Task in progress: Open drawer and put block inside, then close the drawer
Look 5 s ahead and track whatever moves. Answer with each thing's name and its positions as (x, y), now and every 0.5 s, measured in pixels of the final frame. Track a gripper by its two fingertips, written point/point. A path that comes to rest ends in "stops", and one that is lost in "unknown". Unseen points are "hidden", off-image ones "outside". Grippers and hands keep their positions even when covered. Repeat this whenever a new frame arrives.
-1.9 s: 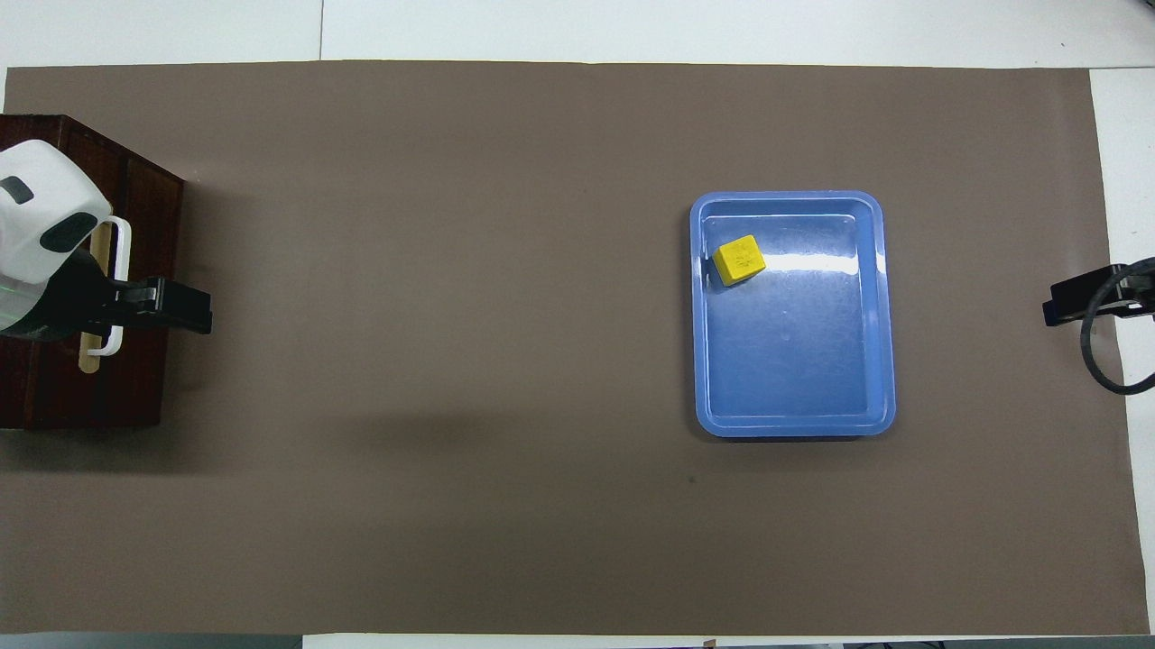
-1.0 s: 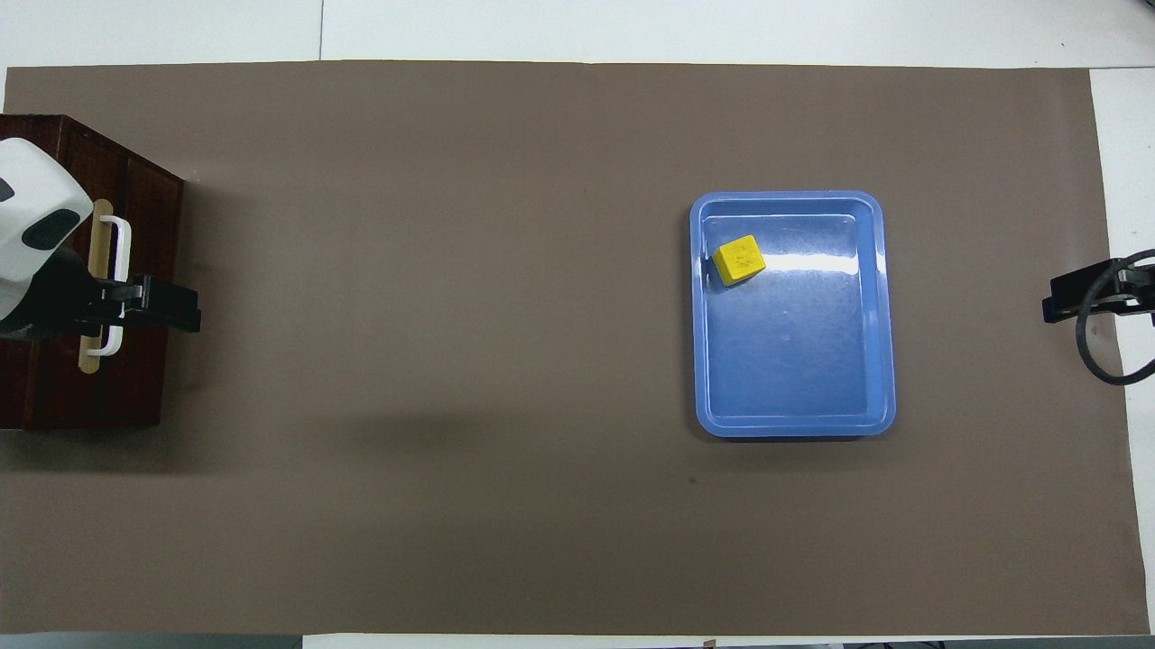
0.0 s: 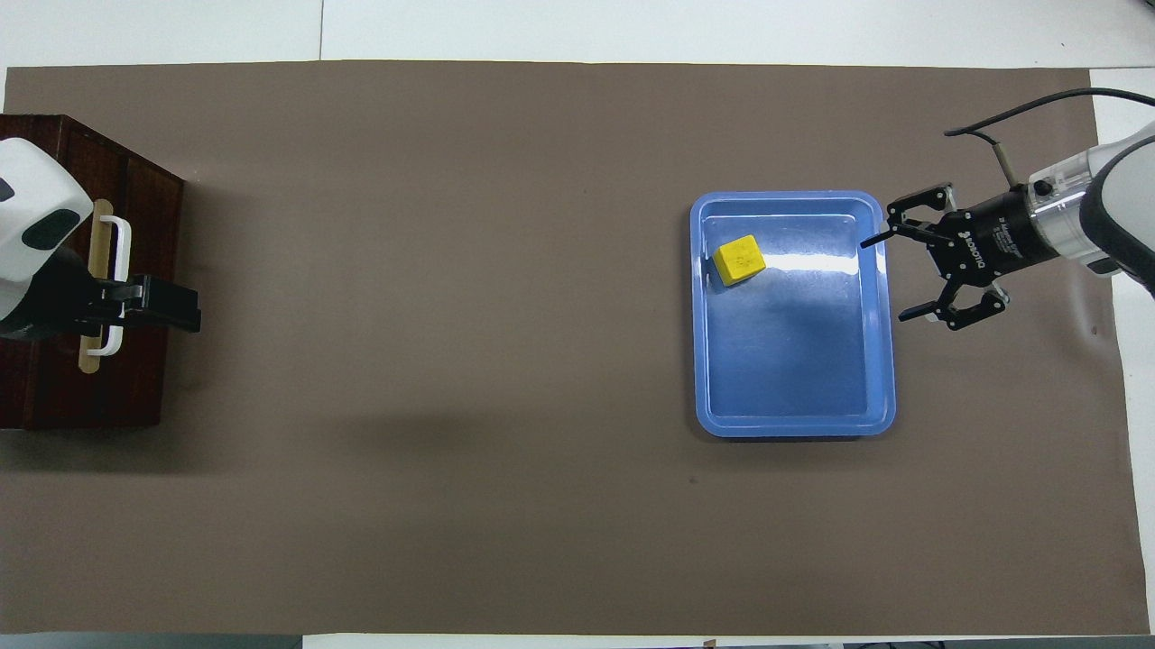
yellow block: (738, 260) (738, 260) (738, 260) (738, 260) (738, 260) (738, 260) (738, 260) (739, 258) (747, 243) (761, 222) (723, 207)
wooden drawer with white handle: (54, 279) (54, 279) (54, 279) (54, 279) (54, 279) (54, 279) (77, 278) (111, 277) (128, 276) stops
robot's left gripper: (191, 318)/(96, 324) (171, 288)/(74, 290) (177, 261)/(85, 253) (172, 262)/(85, 252) (178, 272)/(94, 263) (189, 286)/(108, 276) (228, 283)/(149, 267) (291, 287)/(217, 264) (290, 285)/(214, 262) (291, 241)/(205, 226) (360, 219)/(283, 263)
robot's right gripper: (889, 311)/(855, 245) (819, 284)/(795, 224) (774, 260)/(753, 202) (774, 269)/(747, 211) (766, 281)/(739, 225) (761, 283)/(735, 230) (758, 281)/(736, 234) (756, 278)/(737, 238) (760, 258)/(747, 224) (788, 239)/(775, 199) (748, 232)/(737, 184)

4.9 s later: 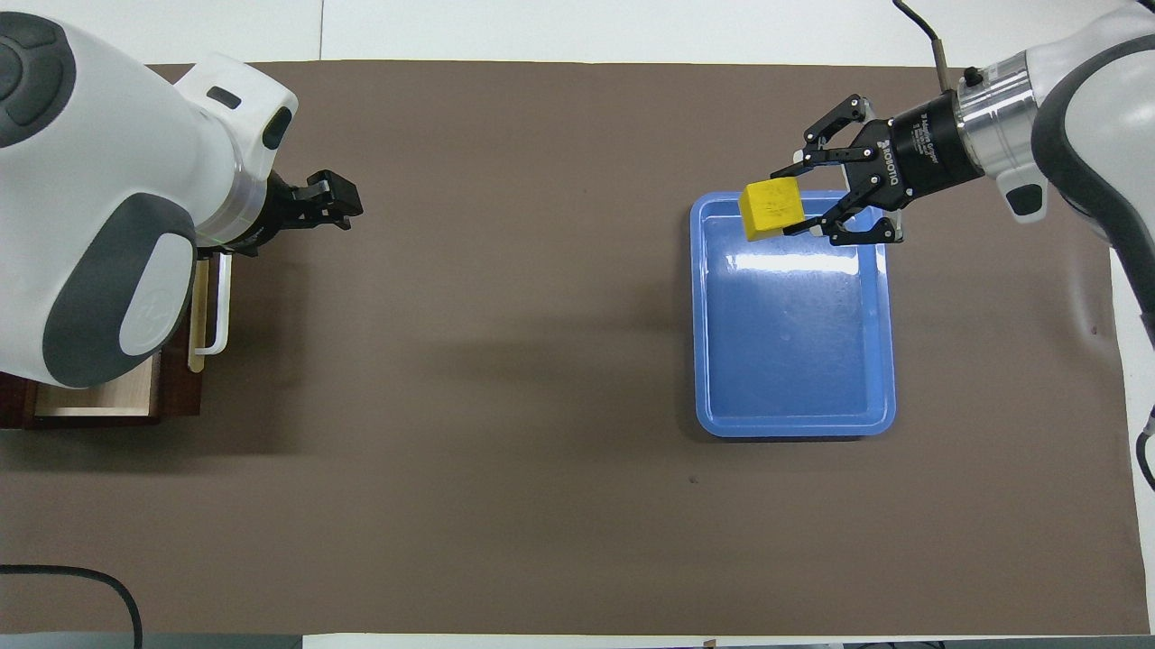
yellow block: (771, 207) (609, 207) (557, 220) (514, 233) (505, 238) (505, 238) (505, 238) (505, 238) (507, 238) (491, 247) (390, 215)
robot's left gripper: (336, 219)/(250, 241) (401, 226)/(354, 301) (429, 195)/(427, 279) (449, 180)/(459, 262) (479, 190)/(489, 274) (491, 202)/(499, 276) (482, 202)/(489, 269) (484, 214)/(488, 261) (484, 214)/(488, 261) (470, 221)/(470, 268) (295, 171)/(292, 221)
robot's right gripper: (787, 229)/(775, 183) (620, 230)/(614, 179) (537, 256)/(535, 209) (524, 257)/(523, 210) (513, 263)/(511, 215) (514, 262)/(512, 214) (514, 262)/(512, 214) (515, 261)/(513, 213) (516, 265)/(514, 208) (567, 248)/(571, 168) (818, 225)/(801, 144)

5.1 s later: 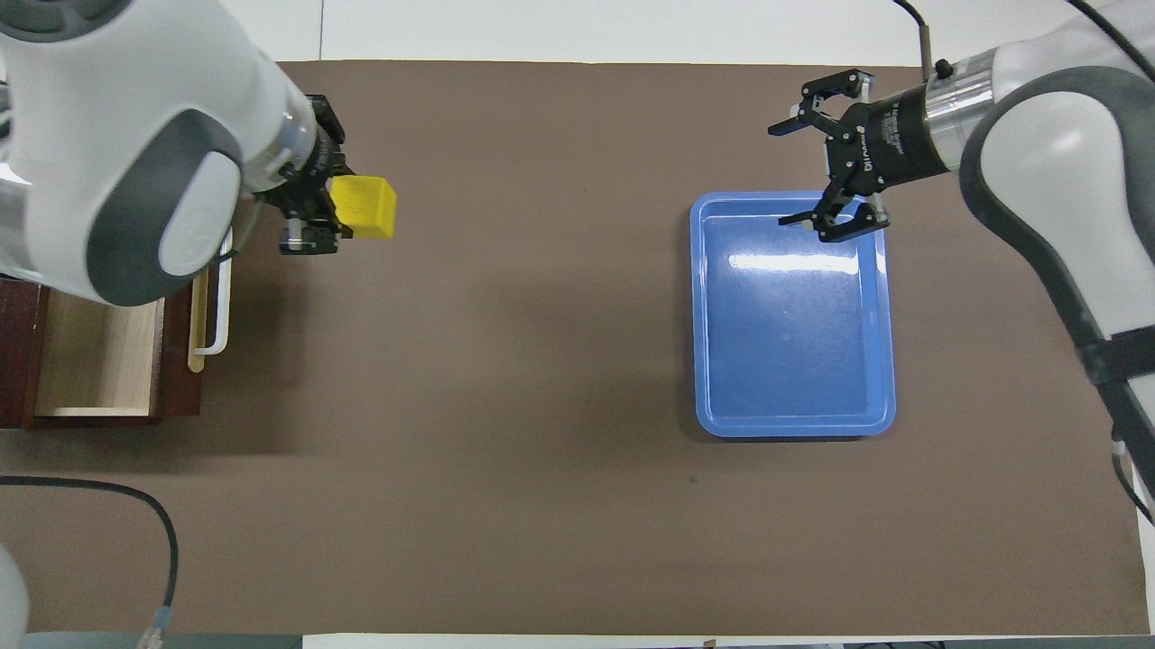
yellow block: (363, 206) (217, 224) (121, 248) (132, 264) (136, 271) (139, 272) (139, 272) hidden hidden hidden (111, 271)
wooden drawer with white handle: (128, 276) (128, 276) (128, 276) (128, 276) (128, 276) (128, 276) (128, 276) (128, 276) (126, 276) (119, 277) (101, 278)
robot's left gripper: (241, 167)/(236, 216) (103, 186)/(97, 233) (101, 223)/(97, 268) (115, 242)/(112, 286) (126, 250)/(124, 294) (116, 236)/(114, 304) (128, 196)/(126, 277) (251, 236)/(244, 312) (212, 242)/(207, 318) (180, 235)/(174, 311) (142, 235)/(134, 311)
robot's right gripper: (851, 234)/(823, 154) (1020, 257)/(946, 212) (1151, 263)/(1047, 262) outside/(1084, 302) (1126, 306)/(1027, 308) (1133, 312)/(1033, 311) stops

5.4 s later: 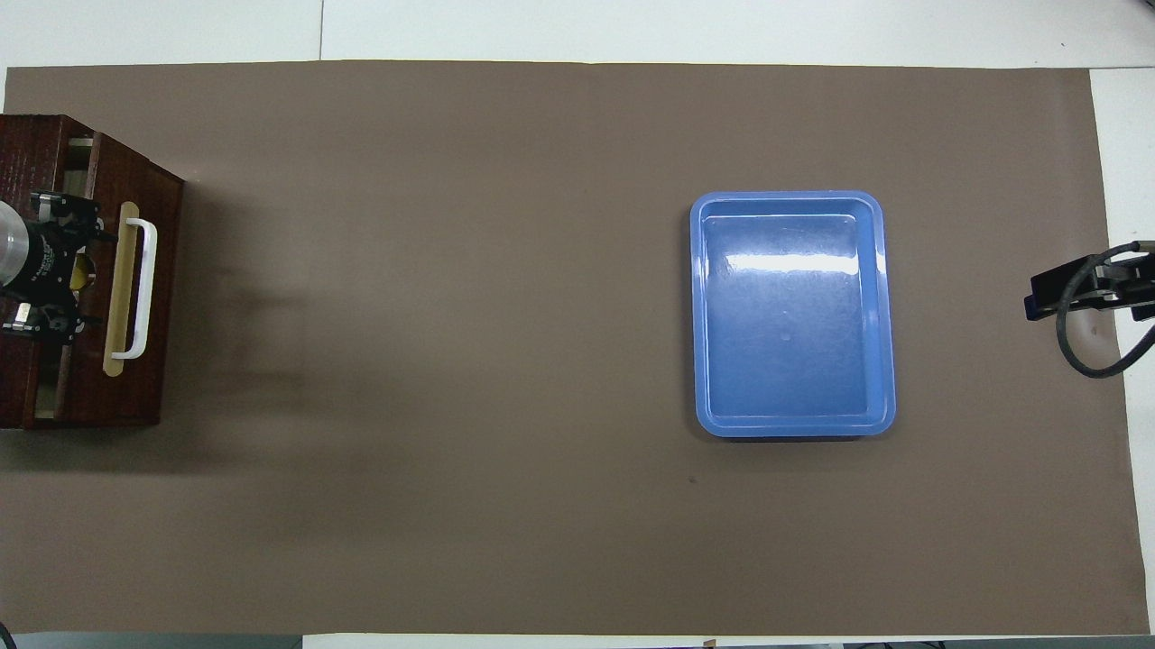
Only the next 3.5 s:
robot's left gripper: (103, 239)/(89, 315) (75, 245)/(58, 320) (87, 240)/(66, 316) (153, 209)/(114, 287) (164, 234)/(91, 292) (160, 283)/(68, 311) (179, 289)/(85, 314) (184, 314)/(89, 322)

